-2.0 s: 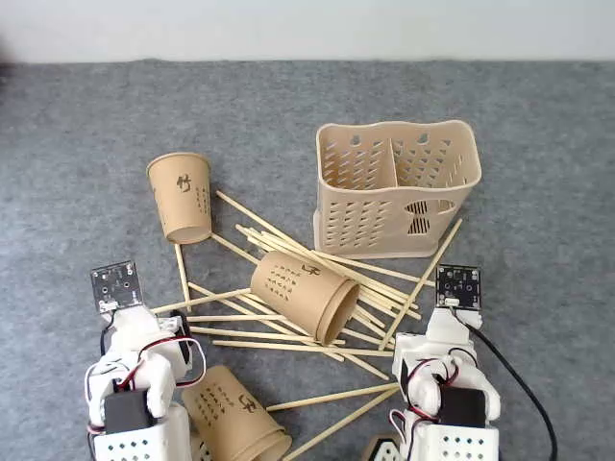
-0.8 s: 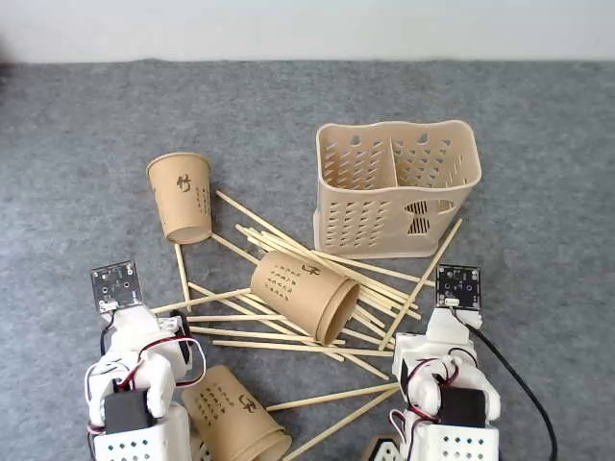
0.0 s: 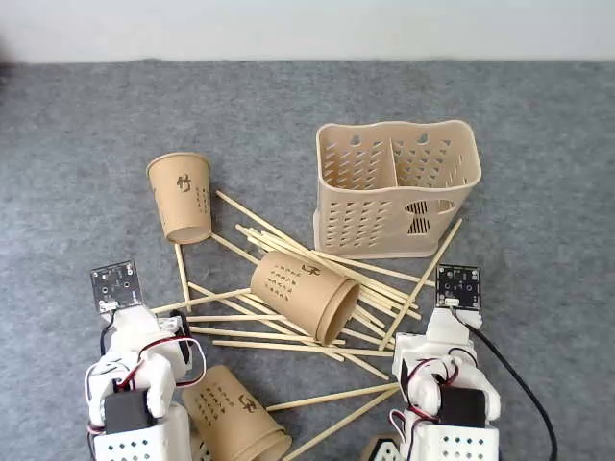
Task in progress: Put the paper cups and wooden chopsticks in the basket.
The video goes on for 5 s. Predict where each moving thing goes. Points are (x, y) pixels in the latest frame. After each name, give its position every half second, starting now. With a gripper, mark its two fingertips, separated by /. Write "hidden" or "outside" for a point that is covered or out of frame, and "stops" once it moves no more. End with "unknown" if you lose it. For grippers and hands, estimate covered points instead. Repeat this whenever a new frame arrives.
brown paper cup: (306, 296) (306, 296) (306, 296) (306, 296) (306, 296) (306, 296) (306, 296) (306, 296) (306, 296) (301, 284) (332, 274)
left gripper: (157, 318)/(174, 311) (157, 318)/(174, 311) (128, 289)/(149, 284) (107, 274)/(129, 268) (97, 279)/(118, 272) (87, 283)/(107, 275) (81, 286)/(101, 278) stops
right gripper: (415, 346)/(432, 346) (415, 346)/(432, 346) (415, 346)/(432, 346) (404, 338)/(424, 337) (375, 320)/(402, 316) (347, 302)/(380, 294) (330, 294)/(367, 285) (331, 301)/(367, 294) (332, 308)/(367, 303) (325, 305)/(344, 302) (334, 285)/(346, 282)

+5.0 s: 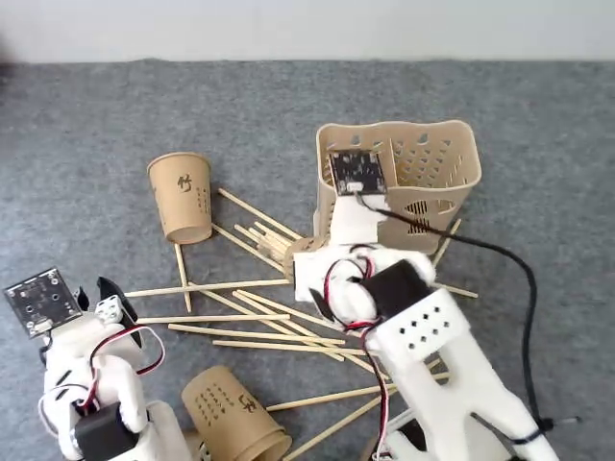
brown paper cup: (332, 274) (419, 271) (497, 280) (513, 298) (510, 301) (503, 303) (498, 305) stops
left gripper: (81, 286)/(101, 278) (81, 285)/(101, 276) (82, 284)/(102, 276) (82, 284)/(102, 276) (81, 284)/(101, 275) (80, 283)/(101, 274) (87, 279)/(107, 271) (102, 269)/(123, 264) (37, 285)/(54, 275) (2, 319)/(15, 307) (2, 327)/(14, 316)
right gripper: (334, 285)/(346, 282) (421, 282)/(432, 278) (497, 289)/(507, 283) (507, 304)/(519, 297) (504, 308)/(520, 300) (499, 316)/(522, 305) (493, 322)/(520, 311) (459, 329)/(488, 322) (352, 353)/(379, 335) (255, 401)/(275, 377) (248, 424)/(266, 398)

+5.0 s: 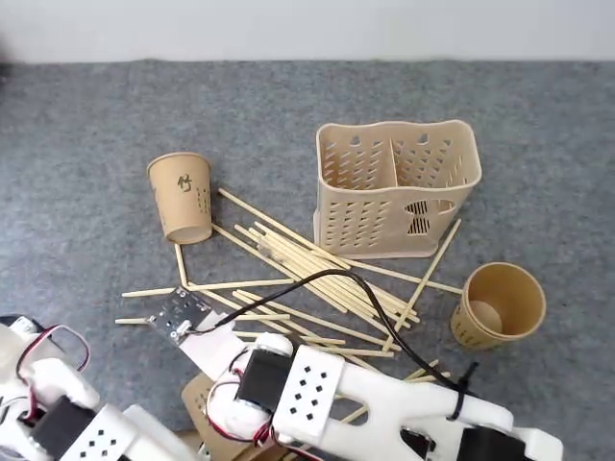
brown paper cup: (234, 423) (238, 425) (241, 427) (242, 428) (242, 428) (242, 428) (242, 428) (238, 423) (227, 410) (217, 397) (212, 392)
left gripper: (2, 327)/(14, 316) (8, 325)/(22, 314) (15, 323)/(29, 313) (31, 320)/(46, 309) (54, 315)/(69, 305) (76, 310)/(92, 300) stops
right gripper: (248, 424)/(266, 398) (270, 406)/(291, 380) (293, 389)/(316, 363) (299, 395)/(325, 360) (294, 417)/(324, 366) (289, 439)/(322, 371) (282, 443)/(314, 374) (277, 429)/(308, 363) (279, 405)/(312, 338) (282, 380)/(317, 312) (277, 399)/(320, 327)

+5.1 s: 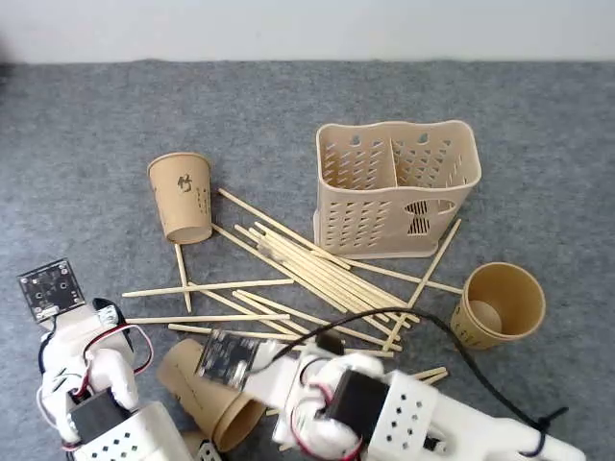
brown paper cup: (212, 392) (212, 392) (202, 386) (195, 381) (209, 366) (237, 352) (257, 352) (246, 342) (233, 334) (231, 329) (235, 327)
right gripper: (276, 408)/(321, 335) (244, 417)/(282, 336) (229, 385)/(256, 344) (226, 377)/(238, 358) (240, 352)/(246, 343) (262, 339)/(268, 331) (286, 341)/(294, 331) (271, 330)/(279, 322) (254, 320)/(262, 313) (247, 316)/(254, 309) (248, 319)/(256, 311)

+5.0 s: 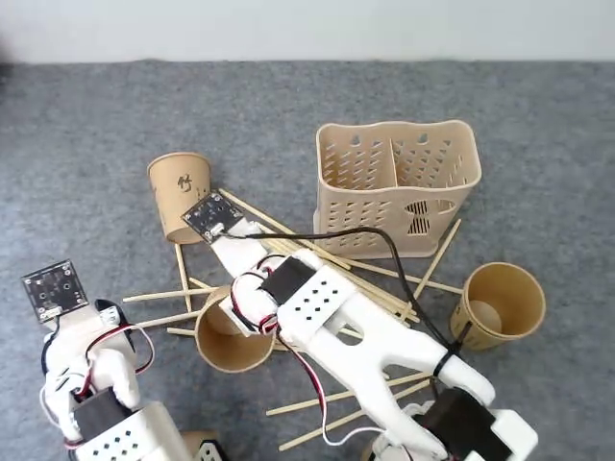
brown paper cup: (235, 327) (241, 310) (309, 294) (430, 266) (490, 301) (501, 306) (508, 299) (506, 300) stops
left gripper: (83, 307)/(98, 299) (83, 307)/(98, 299) (83, 307)/(98, 299) (83, 307)/(98, 299) (83, 307)/(98, 299) (83, 307)/(98, 299) (86, 303)/(103, 294) (101, 281)/(129, 273) (117, 258)/(155, 252) (123, 229)/(173, 222) (152, 197)/(211, 194)
right gripper: (248, 319)/(256, 311) (259, 298)/(267, 290) (327, 264)/(335, 256) (456, 247)/(465, 243) (513, 289)/(523, 287) (522, 297)/(535, 295) (514, 301)/(539, 300) (500, 308)/(527, 307) (486, 315)/(516, 315) (472, 319)/(504, 318) (460, 329)/(494, 326)

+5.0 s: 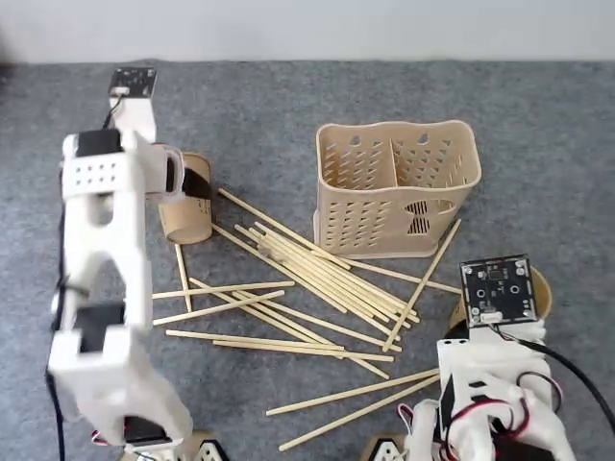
brown paper cup: (182, 197) (187, 185) (187, 181) (187, 181) (188, 181) (188, 180) (186, 172) (180, 146) (189, 118) (231, 124) (284, 157)
left gripper: (152, 197)/(211, 194) (160, 189)/(217, 186) (160, 187)/(215, 184) (159, 186)/(214, 183) (158, 171)/(217, 173) (160, 178)/(219, 182) (161, 178)/(217, 181) (155, 154)/(206, 156) (161, 129)/(216, 132) (195, 124)/(264, 140) (240, 139)/(329, 175)

